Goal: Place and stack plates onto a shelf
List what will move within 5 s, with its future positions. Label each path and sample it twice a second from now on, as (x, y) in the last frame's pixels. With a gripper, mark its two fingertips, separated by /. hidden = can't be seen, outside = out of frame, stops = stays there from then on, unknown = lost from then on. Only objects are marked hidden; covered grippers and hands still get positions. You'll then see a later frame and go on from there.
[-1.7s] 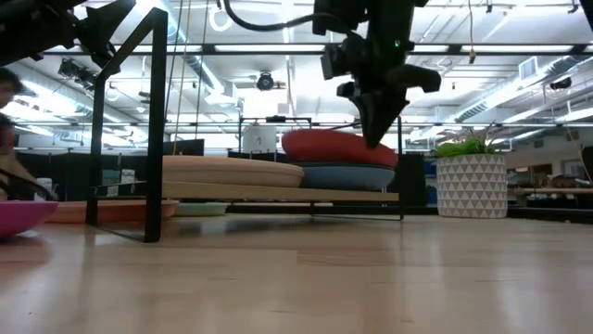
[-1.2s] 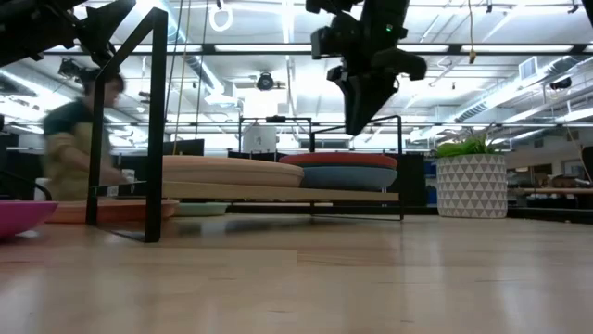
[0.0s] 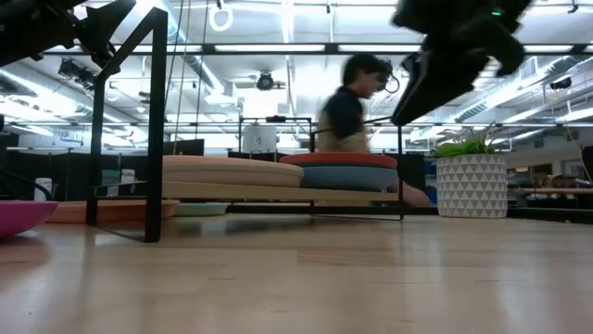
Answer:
pale green plate: (188, 209) (188, 209) (188, 209) (188, 209) (188, 209) (188, 209) (188, 209) (188, 209) (189, 209) (192, 209) (216, 148)
robot's left gripper: (136, 3)/outside outside (147, 30)/(144, 14) (158, 51)/(165, 41) (191, 142)/(201, 136) (195, 161)/(203, 162) (158, 186)/(168, 188) (156, 190)/(165, 193) (152, 203)/(161, 206) (158, 207)/(159, 208) (189, 152)/(190, 152)
robot's right gripper: (396, 126)/(393, 125) (417, 122)/(413, 121) (436, 136)/(431, 135) (440, 111)/(433, 111) (441, 105)/(434, 105) (425, 107)/(420, 106) (407, 110)/(403, 109) (405, 100)/(401, 99) stops

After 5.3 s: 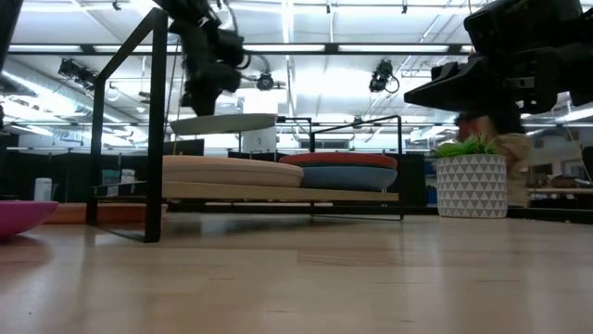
pale green plate: (223, 124) (228, 111) (228, 140) (228, 158) (228, 163) (228, 161) (228, 161) (228, 161) (228, 161) (228, 161) (234, 160)
orange plate: (95, 212) (95, 212) (95, 212) (95, 212) (95, 212) (95, 212) (95, 212) (95, 212) (95, 212) (95, 212) (118, 196)
robot's left gripper: (212, 130)/(213, 130) (237, 122)/(237, 122) (239, 149)/(238, 149) (241, 149)/(241, 149) (265, 152)/(266, 150) (275, 172)/(275, 172) (254, 158)/(253, 158) (226, 162)/(227, 161) (167, 191)/(169, 191) (156, 206)/(156, 208) (150, 210)/(150, 210)

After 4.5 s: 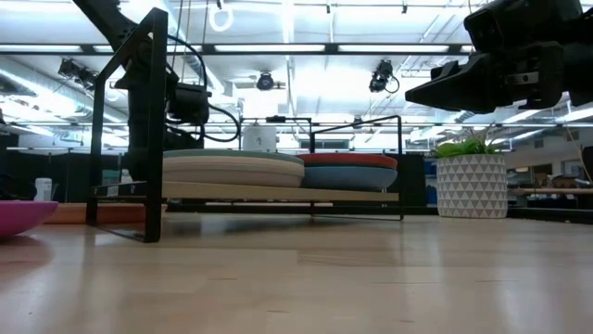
pale green plate: (228, 161) (234, 160) (241, 159) (242, 159) (242, 159) (242, 159) (237, 157) stops
orange plate: (95, 212) (118, 196) (142, 180) (172, 163) (205, 147) (237, 131) (237, 141) (234, 148) stops
stack of peach plates: (228, 172) (234, 171) (241, 171) (242, 171) (242, 171) (242, 171) (237, 169) stops
robot's left gripper: (156, 206)/(156, 208) (150, 210)/(150, 210) (159, 183)/(159, 183) (198, 128)/(198, 128) (255, 106)/(255, 106) (260, 135)/(260, 135) (252, 155)/(252, 154) (259, 152)/(257, 147) (293, 39)/(285, 19) outside outside
robot's right gripper: (409, 97)/(405, 97) (409, 97)/(404, 97) (409, 97)/(405, 97) (410, 99)/(405, 99) (414, 105)/(409, 105) (413, 97)/(408, 97) (414, 97)/(409, 97) (414, 98)/(409, 98) (414, 97)/(409, 97) (420, 99)/(414, 100) (426, 97)/(419, 97)

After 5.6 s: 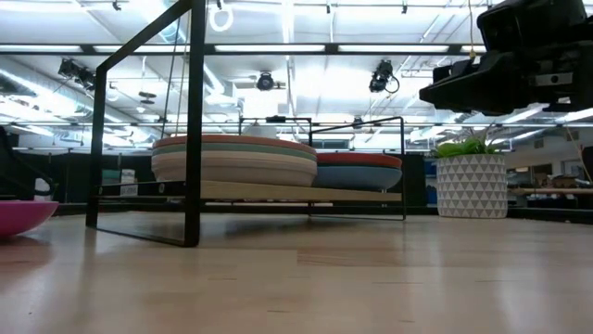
magenta plate: (6, 217) (6, 217) (0, 207) (76, 31) (257, 14) (294, 61) (321, 98) (335, 122) (340, 138) (343, 153) (345, 161)
robot's left gripper: outside outside outside outside outside (321, 28)/(321, 28) (291, 85)/(290, 85) (289, 117)/(288, 117) (296, 139)/(294, 139) (307, 143)/(304, 143) (312, 141)/(303, 142)
robot's right gripper: (426, 96)/(419, 96) (428, 93)/(421, 93) (428, 92)/(421, 92) (428, 90)/(420, 90) (428, 91)/(420, 91) (434, 88)/(426, 88) (431, 86)/(424, 86) (423, 90)/(417, 90) (422, 88)/(416, 88) stops

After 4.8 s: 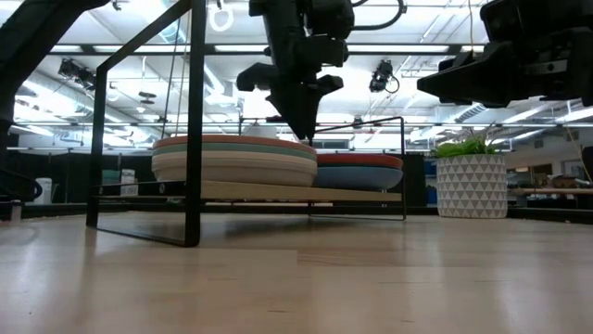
robot's left gripper: (311, 141)/(304, 142) (315, 140)/(308, 141) (318, 165)/(314, 167) (313, 155)/(308, 155) (299, 120)/(298, 119) (272, 84)/(272, 84) (232, 71)/(232, 71) (200, 80)/(200, 80) (174, 79)/(174, 79) (160, 80)/(159, 79) (158, 92)/(158, 91)
robot's right gripper: (422, 85)/(416, 86) (422, 85)/(416, 86) (423, 86)/(417, 87) (424, 83)/(418, 84) (437, 64)/(435, 65) (454, 67)/(453, 67) (455, 78)/(454, 79) (455, 86)/(454, 87) (457, 78)/(456, 79) (476, 82)/(474, 83) (483, 83)/(482, 84)

